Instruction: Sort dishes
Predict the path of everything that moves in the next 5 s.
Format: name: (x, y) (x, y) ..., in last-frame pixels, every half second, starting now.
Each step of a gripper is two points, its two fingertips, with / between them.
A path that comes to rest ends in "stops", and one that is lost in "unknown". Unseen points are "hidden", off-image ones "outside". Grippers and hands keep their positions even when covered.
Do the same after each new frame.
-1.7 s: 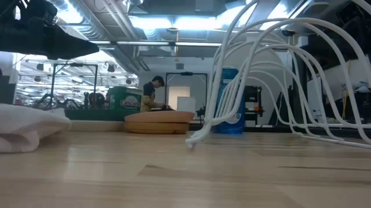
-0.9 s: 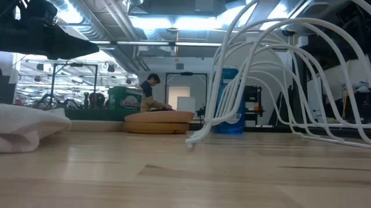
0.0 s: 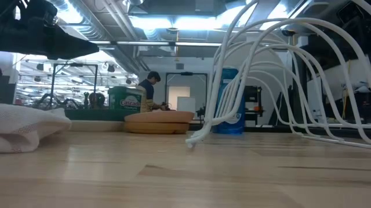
robot's left gripper: (99, 51)/(97, 49) (99, 51)/(97, 49) (98, 55)/(97, 44) (99, 42)/(97, 27) (98, 40)/(97, 25) (92, 29)/(96, 18) (110, 42)/(116, 33) (115, 77)/(123, 73) (99, 93)/(109, 92) (96, 103)/(106, 103) (111, 110)/(119, 106)
robot's right gripper: (307, 41)/(302, 46) (307, 41)/(302, 46) (307, 40)/(301, 45) (307, 39)/(301, 45) (307, 39)/(301, 45) (304, 41)/(299, 46) (303, 28)/(298, 35) (302, 26)/(298, 34) (302, 27)/(298, 35) (303, 32)/(298, 39) (304, 31)/(299, 39)

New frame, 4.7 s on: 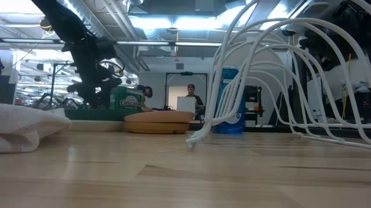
dark green plate: (100, 115) (100, 115) (100, 115) (100, 115) (100, 115) (100, 115) (104, 108) (121, 79) (144, 36) (168, 15) (189, 0)
robot's left gripper: (99, 109)/(108, 109) (114, 110)/(121, 105) (116, 110)/(122, 108) (108, 111)/(112, 112) (108, 114)/(111, 116) (111, 119)/(112, 120) (119, 107)/(119, 107) (135, 65)/(135, 65) (155, 17)/(155, 17) outside (210, 1)/(210, 1)
robot's right gripper: (303, 32)/(298, 39) (304, 31)/(299, 39) (304, 31)/(299, 39) (304, 31)/(299, 39) (304, 31)/(299, 39) (304, 31)/(299, 39) (304, 24)/(299, 32) (298, 13)/(295, 22) (297, 9)/(295, 18) (301, 1)/(298, 11) outside

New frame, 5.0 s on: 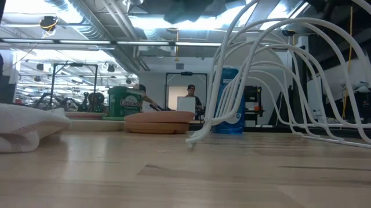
dark green plate: (189, 0) (191, 2) (189, 3) (189, 3) (187, 1) (184, 0) (185, 0) (195, 0) (208, 0) (228, 0) (237, 12)
robot's left gripper: (210, 1)/(210, 1) (207, 8)/(207, 8) (202, 14)/(202, 14) (202, 11)/(202, 11) (200, 10)/(200, 10) (201, 5)/(201, 5) outside/(204, 3) outside outside outside/(197, 6) (188, 4)/(196, 10)

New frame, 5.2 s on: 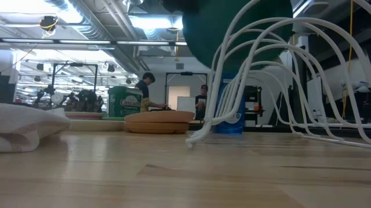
dark green plate: (238, 20) (238, 43) (245, 55) (252, 68) (259, 80) stops
white wire dish rack: (287, 75) (287, 75) (285, 74) (283, 73) (282, 72) (277, 71) stops
robot's left gripper: (188, 4)/(196, 10) (187, 8)/(194, 14) (184, 14)/(191, 20) (185, 16)/(192, 23) (186, 16)/(193, 22) (186, 18)/(193, 24) (183, 10)/(191, 12) (128, 59)/(132, 60) (102, 97)/(106, 100) (106, 110)/(111, 112) (107, 113)/(111, 115)
robot's right gripper: outside outside (270, 22)/(270, 22) (274, 35)/(274, 34) (275, 41)/(277, 40) (275, 30)/(277, 30) (279, 15)/(280, 16) outside outside (279, 2)/(284, 3) (281, 8)/(286, 8)

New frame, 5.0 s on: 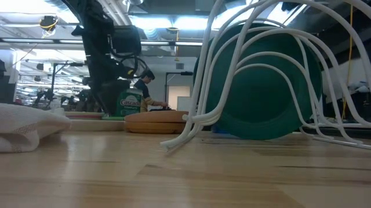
white plate: (96, 125) (96, 124) (96, 124) (96, 122) (97, 116) (100, 101) (111, 73) (131, 37) (140, 20) (148, 25) (149, 27)
robot's left gripper: (107, 113)/(111, 115) (103, 121)/(106, 126) (105, 126)/(106, 130) (105, 125)/(105, 126) (110, 112)/(110, 112) (116, 86)/(116, 86) (124, 58)/(124, 58) (139, 19)/(139, 19) (141, 14)/(141, 14) (148, 24)/(148, 24) (145, 24)/(145, 24)
robot's right gripper: (281, 8)/(286, 8) (280, 9)/(286, 9) (280, 9)/(286, 9) (281, 9)/(286, 9) (280, 9)/(286, 9) (280, 9)/(285, 10) (275, 7)/(281, 11) outside outside outside/(184, 4) outside/(182, 5)

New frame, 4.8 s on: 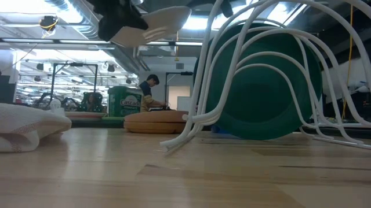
white plate: (150, 27) (146, 27) (147, 27) (148, 27) (149, 25) (149, 22) (150, 25) (152, 27) (167, 14) (189, 0) (221, 0)
robot's left gripper: (147, 24)/(147, 24) (141, 26)/(141, 26) (142, 26)/(142, 26) (142, 26)/(142, 26) (143, 23)/(143, 23) (142, 20)/(142, 20) (141, 18)/(142, 22) (138, 11)/(142, 17) (133, 6)/(137, 9) (129, 12)/(132, 16) (129, 13)/(133, 15)
robot's right gripper: outside/(184, 5) (181, 3)/(187, 13) (183, 6)/(189, 15) (184, 5)/(190, 14) (174, 14)/(180, 22) (168, 19)/(173, 26) (166, 12)/(168, 16) (169, 20)/(172, 23) outside/(183, 0) outside outside

